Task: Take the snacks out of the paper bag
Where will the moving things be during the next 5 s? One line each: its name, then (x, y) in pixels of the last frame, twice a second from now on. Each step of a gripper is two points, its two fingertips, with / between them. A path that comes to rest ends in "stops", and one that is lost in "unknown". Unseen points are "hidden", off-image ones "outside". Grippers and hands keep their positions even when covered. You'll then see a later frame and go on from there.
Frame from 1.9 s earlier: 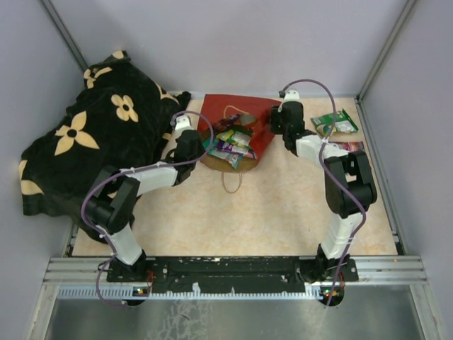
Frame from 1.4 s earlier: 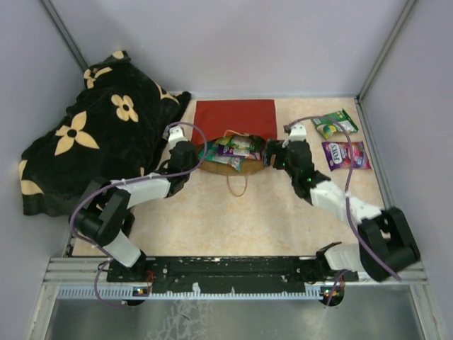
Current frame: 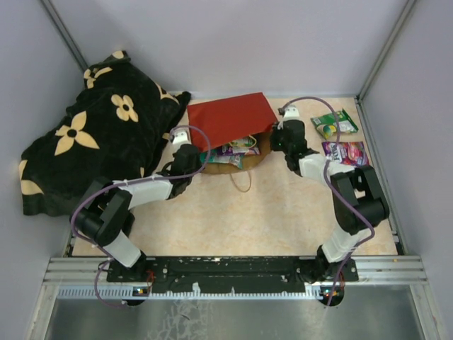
red paper bag: (231, 132) (217, 127) (213, 126) stops
green snack packet: (238, 142) (224, 134) (219, 132) (219, 132) (219, 132) (218, 131) (216, 140) (249, 154) (295, 146) (290, 120) (291, 124)
purple snack packet with white labels: (239, 147) (225, 141) (220, 140) (220, 140) (220, 140) (220, 140) (221, 141) (222, 144) stops
teal snack packet: (222, 155) (210, 149) (205, 148) (205, 148) (205, 148) (205, 148) (206, 151) (208, 156) stops
robot's left gripper: (196, 159)/(196, 159) (182, 155)/(182, 155) (169, 168)/(188, 163) (169, 185)/(189, 181) (171, 196)/(190, 192) (171, 199)/(189, 196) (170, 197)/(189, 193) (173, 193)/(191, 190) (175, 194)/(194, 192) (179, 197)/(197, 195) (177, 182)/(197, 184)
robot's right gripper: (271, 137)/(271, 137) (251, 128)/(256, 127) (258, 147)/(274, 151) (221, 144)/(231, 157) (218, 128)/(221, 138) (217, 126)/(219, 134) (217, 138)/(217, 139) (252, 164)/(252, 164) (302, 152)/(302, 152) (293, 122)/(293, 122) (286, 121)/(290, 139)

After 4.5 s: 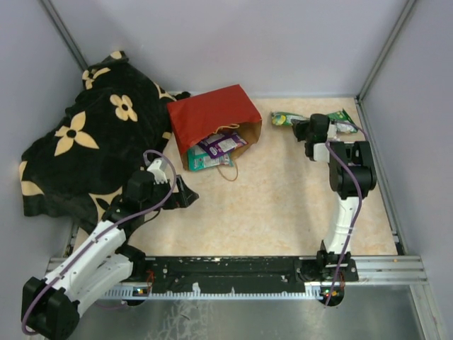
purple snack packet with white labels: (223, 144) (223, 144) (223, 144) (221, 144) (221, 148) (249, 162) (285, 172) (288, 164) (283, 163) (279, 165) (279, 165)
robot's left gripper: (180, 197)/(198, 195) (177, 182)/(197, 185) (171, 180)/(191, 185) (169, 179)/(189, 184) (168, 180)/(189, 185) (169, 180)/(189, 186) (173, 182)/(192, 188) stops
robot's right gripper: (293, 122)/(293, 122) (284, 121)/(289, 139) (243, 143)/(255, 155) (226, 143)/(233, 153) (224, 143)/(225, 144) (239, 159)/(240, 160) (298, 174)/(299, 175) (294, 160)/(296, 166) (276, 145)/(287, 162) (245, 153)/(260, 166) (249, 169)/(266, 176)

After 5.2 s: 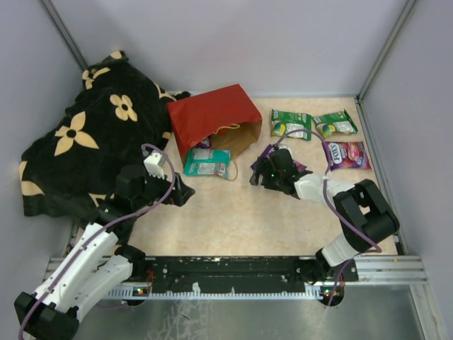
purple snack packet with white labels: (279, 164) (283, 162) (283, 162) (284, 161) (294, 159) stops
robot's right gripper: (252, 180)/(270, 184) (273, 172)/(290, 178) (268, 163)/(292, 164) (272, 159)/(294, 160) (284, 155)/(307, 157) (279, 144)/(300, 151) (235, 150)/(245, 155) (209, 141)/(216, 146) (202, 134)/(206, 137) (205, 139)/(205, 139) (202, 130)/(212, 138)

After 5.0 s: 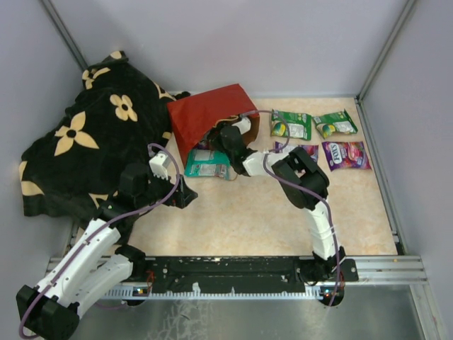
purple and pink Fox's packet: (206, 137) (206, 137) (206, 137) (209, 141) (228, 158) (288, 171) (278, 210) (278, 210) (282, 200) (311, 197) (338, 196)
robot's left gripper: (178, 188)/(197, 194) (179, 189)/(197, 195) (179, 189)/(198, 195) (179, 189)/(198, 195) (179, 189)/(197, 195) (180, 190)/(198, 196) (182, 191)/(200, 198) (182, 191)/(200, 198) (182, 191)/(200, 198) (183, 192)/(201, 199) (185, 194)/(203, 201)
robot's right gripper: (202, 130)/(213, 138) (201, 137)/(211, 144) (202, 139)/(203, 140) (207, 140)/(207, 140) (224, 151)/(224, 151) (304, 170)/(304, 170) (295, 191)/(312, 203) (264, 199)/(290, 200) (272, 193)/(295, 200) (308, 193)/(326, 210) (334, 191)/(343, 212)

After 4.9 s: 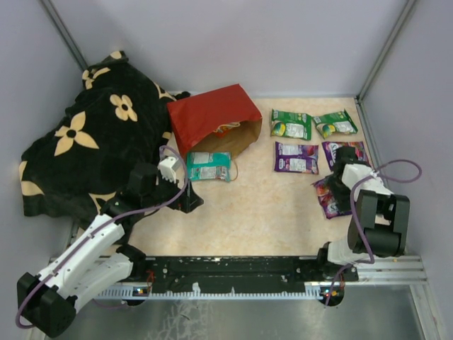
purple and pink Fox's packet: (335, 195) (355, 196) (367, 196) stops
teal snack packet: (208, 166) (208, 166) (208, 166) (208, 166) (208, 166) (208, 166) (208, 166) (207, 167) (212, 175) (217, 181) (216, 181)
robot's right gripper: (334, 191)/(343, 212) (361, 192)/(364, 214) (368, 192)/(370, 214) (356, 147)/(365, 171) (271, 140)/(291, 141) (232, 159)/(248, 163) (224, 162)/(230, 167) (223, 164)/(225, 165) (223, 164)/(225, 165) (245, 180)/(263, 183) (232, 175)/(242, 178)

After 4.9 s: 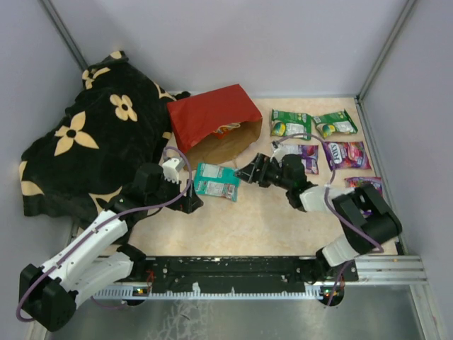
red paper bag: (214, 126) (214, 126) (214, 126) (214, 126) (214, 126) (214, 126) (211, 141) (205, 159) (204, 164) stops
teal snack packet: (217, 181) (215, 181) (214, 181) (211, 185) (219, 192) (249, 200) (259, 202) (260, 202) (260, 200) (267, 184) (275, 135)
orange snack packet: (222, 125) (222, 125) (222, 125) (222, 125) (222, 125) (222, 125) (219, 145) (211, 167) hidden hidden hidden
robot's left gripper: (184, 196)/(202, 203) (184, 196)/(202, 203) (181, 192)/(200, 198) (188, 145)/(209, 153) (213, 126)/(230, 141) (229, 128)/(229, 128) (202, 140)/(202, 140) (180, 170)/(180, 170) (187, 190)/(187, 190) stops
robot's right gripper: (234, 174)/(245, 177) (230, 178)/(237, 181) (231, 176)/(240, 179) (231, 179)/(231, 180) (240, 198)/(240, 198) (265, 174)/(265, 174) (269, 124)/(285, 126) (275, 199)/(293, 202) (271, 200)/(277, 201) (278, 185)/(279, 185) (286, 132)/(287, 132)

